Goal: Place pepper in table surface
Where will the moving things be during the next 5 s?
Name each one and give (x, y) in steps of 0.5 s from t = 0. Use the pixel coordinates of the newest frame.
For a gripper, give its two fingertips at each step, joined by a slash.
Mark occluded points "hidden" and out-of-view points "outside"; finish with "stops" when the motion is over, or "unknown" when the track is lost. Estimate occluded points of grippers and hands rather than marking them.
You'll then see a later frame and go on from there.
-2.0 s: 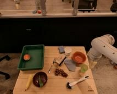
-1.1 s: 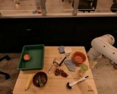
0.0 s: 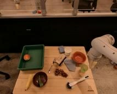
robot's right gripper: (91, 68)/(88, 54) (91, 68)/(88, 54) (91, 68)/(88, 54) (91, 68)/(88, 54) (89, 70)/(84, 56) (88, 74)/(79, 61) (84, 79)/(73, 67) (80, 82)/(68, 70) (75, 86)/(62, 75) (70, 87)/(57, 77) (63, 88)/(50, 79)

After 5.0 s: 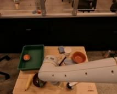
robot's right gripper: (63, 88)/(50, 79) (56, 92)/(41, 83) (50, 93)/(36, 85) (46, 92)/(34, 83) (42, 93)/(31, 83) (41, 88)/(32, 77) (42, 86)/(32, 77) (45, 85)/(32, 81) (46, 84)/(33, 85) (47, 84)/(33, 85) (46, 84)/(32, 88)

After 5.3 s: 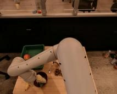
green pepper: (41, 82) (41, 82) (41, 82) (40, 82) (40, 82) (39, 82) (39, 81) (42, 80) (44, 81) (46, 82) (48, 83)
dark purple bowl: (40, 79) (40, 79) (40, 79) (39, 80) (38, 80) (37, 80) (37, 80) stops
robot's right gripper: (45, 82)/(32, 87) (48, 81)/(35, 86) (49, 82)/(35, 86) (47, 84)/(37, 86) (43, 85)/(41, 86) (41, 85)/(40, 85) (42, 84)/(41, 84) (45, 83)/(44, 83) (46, 84)/(45, 84) (48, 85)/(48, 85) (50, 86)/(49, 86)

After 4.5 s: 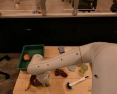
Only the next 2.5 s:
green pepper: (46, 82) (48, 83) (48, 83) (49, 84) (50, 84) (50, 84)
robot's right gripper: (48, 85)/(48, 85) (50, 86)/(49, 86) (50, 86)/(49, 86) (50, 87)/(49, 87) (51, 87)/(50, 87) (52, 88)/(51, 87)

